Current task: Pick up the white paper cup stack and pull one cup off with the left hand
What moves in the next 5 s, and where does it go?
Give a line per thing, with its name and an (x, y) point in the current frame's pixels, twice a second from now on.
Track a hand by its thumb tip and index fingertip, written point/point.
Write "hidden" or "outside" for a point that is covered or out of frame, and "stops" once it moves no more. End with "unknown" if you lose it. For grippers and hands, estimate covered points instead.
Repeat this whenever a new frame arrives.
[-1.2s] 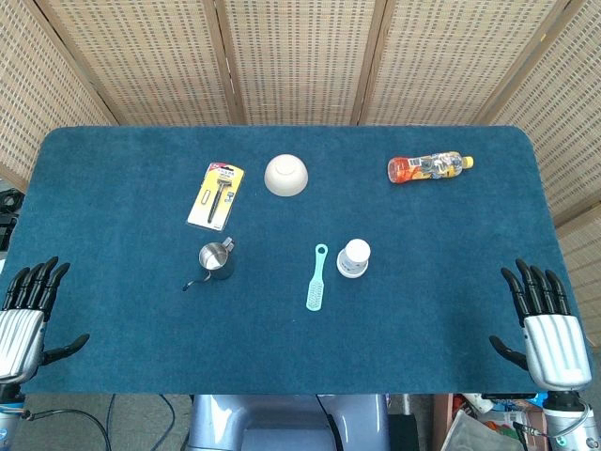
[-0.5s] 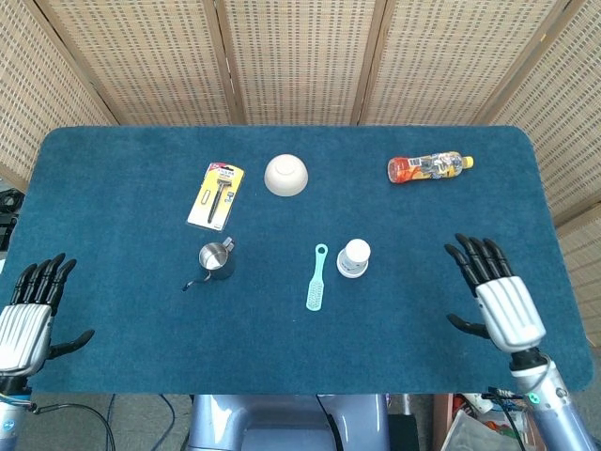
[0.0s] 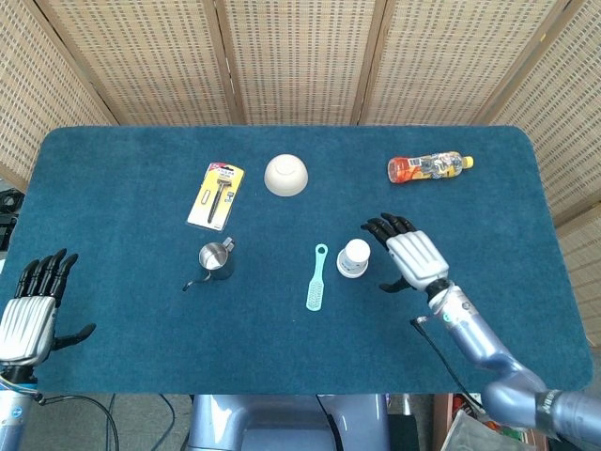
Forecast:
white paper cup stack: (354, 258) (355, 261) (352, 261) (343, 250) (323, 241) (306, 238) (306, 233) (308, 231) (309, 231) (321, 225) (343, 218)
single white paper cup: (353, 260) (354, 262) (351, 262) (340, 251) (319, 241) (303, 239) (302, 234) (304, 232) (304, 232) (282, 225) (237, 213)
left robot hand: (95, 325)/(77, 255) (93, 323)/(74, 252) (93, 321)/(73, 250) (108, 296)/(94, 226) (163, 245)/(163, 192) (234, 235)/(241, 205) (270, 239)/(276, 218) (278, 236)/(281, 223) (279, 233)/(280, 224) (258, 226)/(258, 217) (213, 216)/(213, 206)
right robot hand: (380, 287)/(362, 226) (367, 279)/(355, 235) (359, 274)/(352, 241) (347, 264)/(348, 230) (326, 254)/(332, 219) (310, 250)/(318, 215) (308, 244)/(318, 211) (310, 243)/(319, 210) (310, 244)/(319, 211) (323, 238)/(333, 206) (343, 231)/(355, 199)

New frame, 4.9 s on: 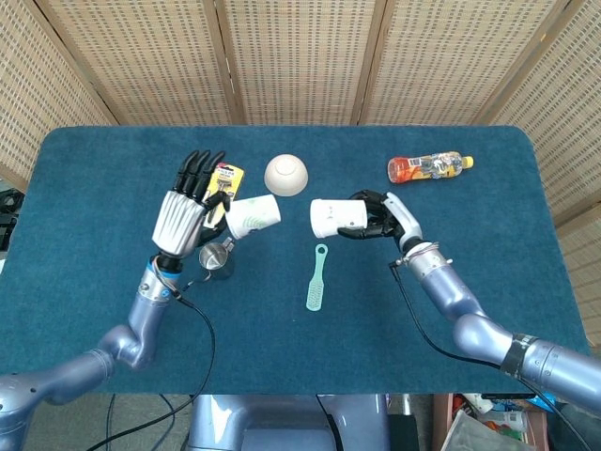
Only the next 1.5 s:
white paper cup stack: (338, 217) (364, 223) (383, 228) (410, 238)
single white paper cup: (253, 215) (174, 205) (136, 244) (139, 243)
left robot hand: (228, 219)/(228, 208) (151, 206)/(151, 197) (117, 238)/(120, 230) (107, 232)/(112, 178)
right robot hand: (338, 230)/(350, 198) (363, 236)/(375, 204) (383, 242)/(390, 210) (398, 248)/(403, 186)

